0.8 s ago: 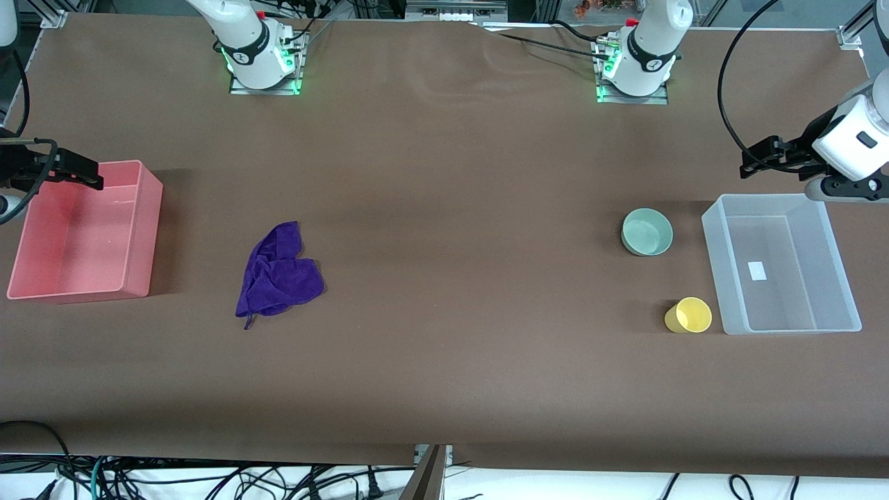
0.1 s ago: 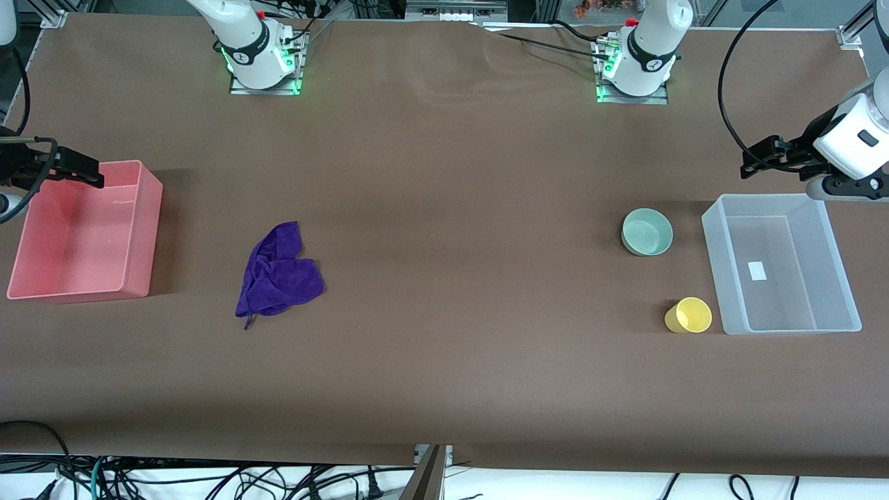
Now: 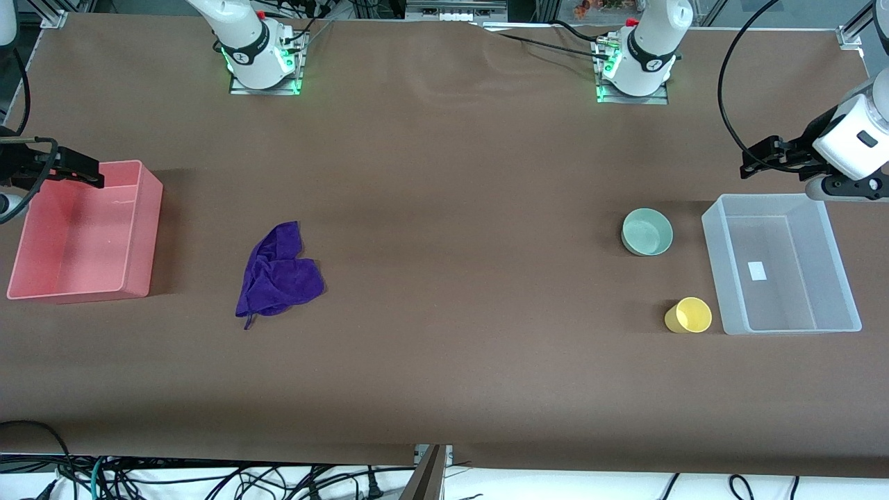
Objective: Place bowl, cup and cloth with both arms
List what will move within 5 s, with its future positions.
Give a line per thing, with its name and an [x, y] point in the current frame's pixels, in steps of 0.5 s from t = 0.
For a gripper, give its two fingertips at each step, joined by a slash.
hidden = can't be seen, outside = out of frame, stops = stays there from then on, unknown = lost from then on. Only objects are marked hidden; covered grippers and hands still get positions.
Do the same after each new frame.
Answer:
purple cloth: [279, 275] [279, 275] [279, 275] [279, 275] [279, 275] [279, 275] [279, 271] [231, 278] [140, 241] [69, 210] [84, 223]
green bowl: [646, 232] [646, 232] [646, 232] [644, 231] [643, 231] [642, 233] [685, 230] [771, 236] [772, 248] [763, 258] hidden
robot's left gripper: [744, 173]/[797, 175] [735, 173]/[786, 174] [696, 195]/[740, 197] [668, 216]/[704, 230] [648, 233]/[671, 245] [660, 244]/[661, 245] [704, 244]/[705, 244] [802, 249]/[803, 250] [786, 270]/[790, 273] [782, 282]/[814, 302] [722, 294]/[763, 319]
robot's right gripper: [41, 186]/[99, 182] [41, 187]/[100, 183] [42, 192]/[101, 188] [142, 259]/[189, 251] [226, 299]/[265, 292] [261, 298]/[296, 291] [268, 296]/[290, 290] [225, 290]/[227, 289] [72, 223]/[75, 222] [44, 211]/[47, 210] [52, 223]/[68, 214]

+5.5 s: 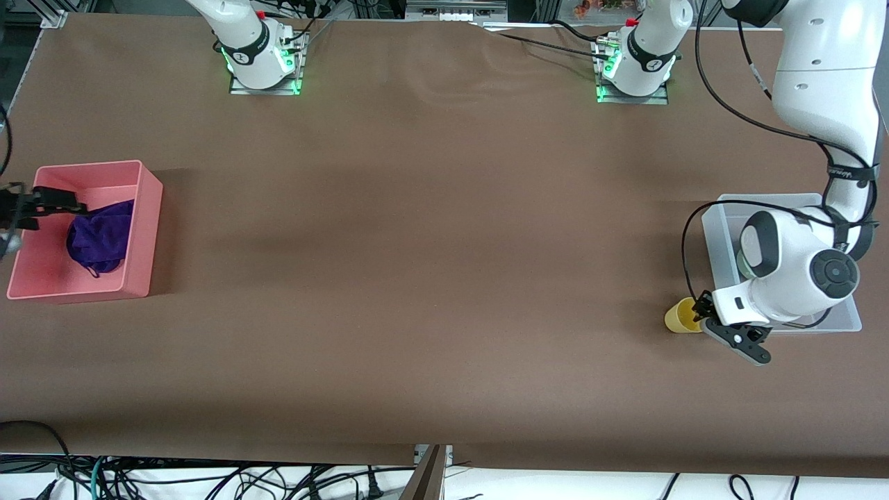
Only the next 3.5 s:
yellow cup: [688, 315] [693, 312] [732, 283] [751, 270] [769, 258] stops
robot's left gripper: [697, 317]/[722, 333] [703, 327]/[704, 328] [756, 289]/[757, 290] [819, 263]/[820, 264] [790, 261]/[799, 268] [793, 255]/[831, 272] [747, 218]/[791, 219] [745, 170]/[797, 171]
robot's right gripper: [39, 224]/[84, 210] [76, 203]/[132, 193] [33, 192]/[96, 185] [34, 177]/[95, 173] stops

